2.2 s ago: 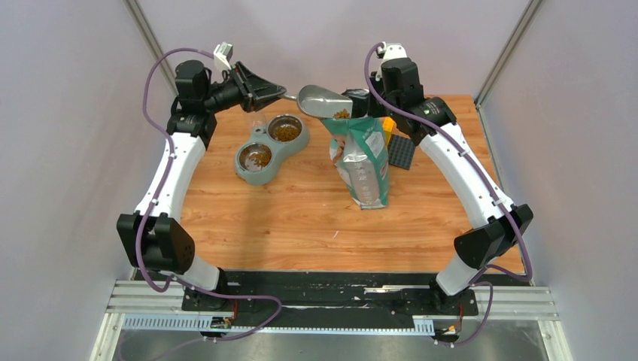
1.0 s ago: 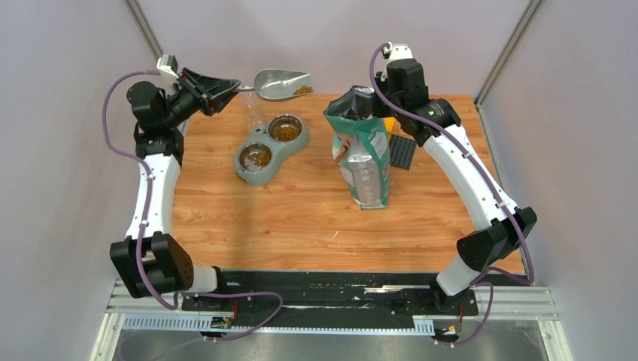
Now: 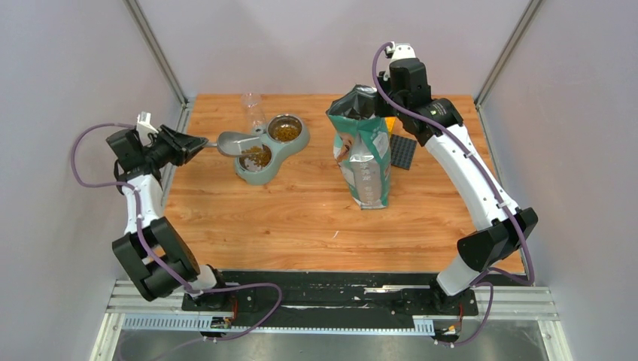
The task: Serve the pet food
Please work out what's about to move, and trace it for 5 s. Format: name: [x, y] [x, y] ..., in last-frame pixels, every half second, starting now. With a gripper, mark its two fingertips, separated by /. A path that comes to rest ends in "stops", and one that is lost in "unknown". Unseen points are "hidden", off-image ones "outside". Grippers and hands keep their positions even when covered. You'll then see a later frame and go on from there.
metal scoop: [234, 145] [233, 144] [233, 141] [249, 126] [297, 82] [338, 101] [345, 110] [349, 112] hidden hidden [349, 116]
robot's left gripper: [205, 142]/[206, 139] [201, 148]/[203, 145] [213, 137]/[217, 136] [231, 129]/[236, 130] [263, 75]/[266, 76] [305, 90]/[308, 91] [326, 100]/[330, 102] [343, 112]/[347, 114] [352, 117]/[356, 118] [352, 118]/[356, 119] [337, 109]/[340, 109]
robot's right gripper: [377, 101]/[378, 101] [378, 101]/[379, 101] [378, 101]/[380, 101] [379, 101]/[380, 101] [377, 102]/[378, 102] [374, 103]/[376, 103] [366, 103]/[367, 103] stops

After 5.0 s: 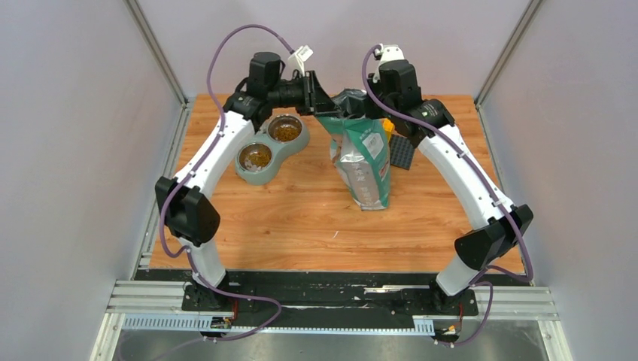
metal scoop: [349, 116] [343, 112] [337, 110] [329, 100] [327, 96] [310, 89] [282, 93] [271, 103] [265, 112] [267, 127] [271, 129]
robot's left gripper: [338, 110]/[340, 109] [318, 96]/[320, 95] [307, 95]/[308, 92] [293, 83]/[294, 79] [291, 86]/[292, 82] [275, 82]/[275, 78] [241, 93]/[241, 89] [237, 104]/[237, 100] [236, 115]/[236, 111] [241, 127]/[242, 123] [251, 129]/[252, 125]
robot's right gripper: [367, 103]/[368, 103] [372, 103]/[374, 103] [371, 103]/[373, 103] [375, 103]/[376, 103] [376, 103]/[378, 103] [377, 103]/[378, 103] stops

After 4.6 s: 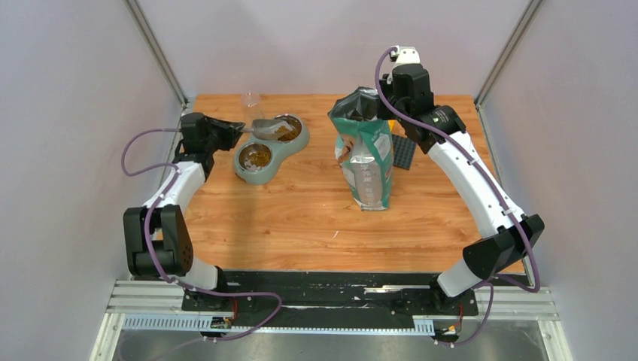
metal scoop: [267, 129] [271, 129] [275, 130] hidden hidden [288, 75] [318, 88] [347, 100] [360, 108] [364, 112] hidden
robot's left gripper: [242, 128]/[243, 124] [252, 128]/[253, 124] [258, 123]/[260, 119] [270, 111]/[274, 109] [280, 105]/[285, 104] [277, 71]/[283, 71] [302, 64]/[306, 66] [322, 88]/[326, 90] [342, 97]/[345, 99] [357, 109]/[361, 111] [362, 113]/[365, 114]

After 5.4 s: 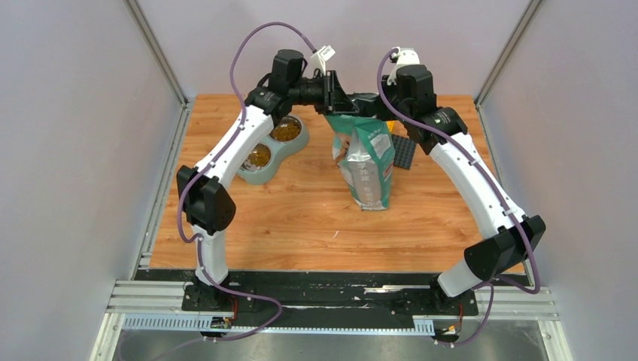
metal scoop: hidden [350, 110] [343, 107] [332, 91] [311, 87] [266, 112] [242, 138] [235, 148] [232, 150] [209, 147] [206, 156]
robot's left gripper: [355, 110]/[358, 109] [326, 91]/[328, 88] [308, 90]/[309, 86] [292, 73]/[292, 69] [279, 75]/[279, 70] [224, 102]/[225, 98] [210, 133]/[212, 128] [211, 139]/[214, 135] [219, 133]/[223, 132] [195, 128]/[199, 125] [192, 152]/[192, 147]
robot's right gripper: [377, 104]/[378, 103] [381, 102]/[382, 102] [377, 102]/[378, 101] [384, 102]/[385, 102] [384, 102]/[385, 102] [386, 102]/[387, 102] [388, 102]/[389, 102] stops

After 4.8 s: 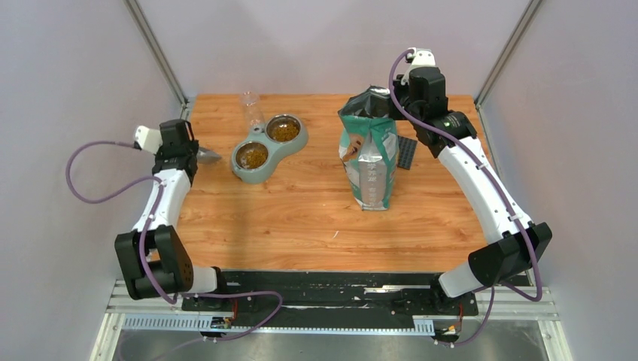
metal scoop: [204, 155] [210, 158] [210, 165] hidden hidden hidden hidden [209, 168] [209, 168] hidden hidden
green dog food bag: [369, 150] [370, 150] [371, 150] [372, 150] [369, 150] [369, 149] [369, 149] [369, 149] [365, 147] [357, 147] [343, 145]
robot's left gripper: [186, 148]/[188, 143] [193, 173]/[192, 159] [193, 198]/[195, 172] [247, 131]/[271, 118] [320, 77]/[342, 83] [341, 93]/[360, 100] [341, 75]/[360, 81] [354, 86]/[370, 94] [364, 98]/[364, 98] [340, 97]/[340, 97] [315, 101]/[315, 101]
robot's right gripper: [391, 102]/[392, 102] [392, 101]/[393, 101] [393, 101]/[394, 101] [394, 101]/[395, 101] [387, 102]/[388, 102] [386, 103]/[387, 103] [386, 103]/[387, 103] [386, 103]/[387, 103] [385, 103]/[388, 103] [393, 84]/[415, 90] [366, 129]/[388, 119]

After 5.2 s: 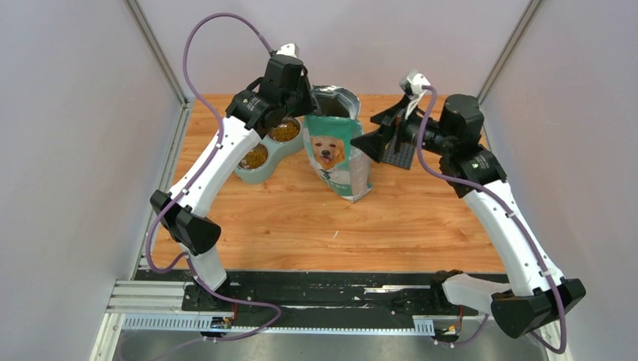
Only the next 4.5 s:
robot's left gripper: [314, 101]/[314, 101] [314, 97]/[314, 97] [287, 63]/[311, 60] [284, 73]/[298, 90] [310, 94]/[310, 115] [323, 97]/[319, 115] [322, 104]/[322, 104] [322, 108]/[322, 108] [312, 128]/[312, 128] [305, 115]/[308, 133]
robot's right gripper: [351, 141]/[369, 120] [341, 126]/[351, 119] [347, 122]/[348, 121] [361, 130]/[362, 129] [361, 131]/[361, 130] [360, 129]/[360, 128] [364, 125]/[365, 124] [378, 120]/[379, 120] [376, 122]/[377, 121] [373, 129]/[387, 101]

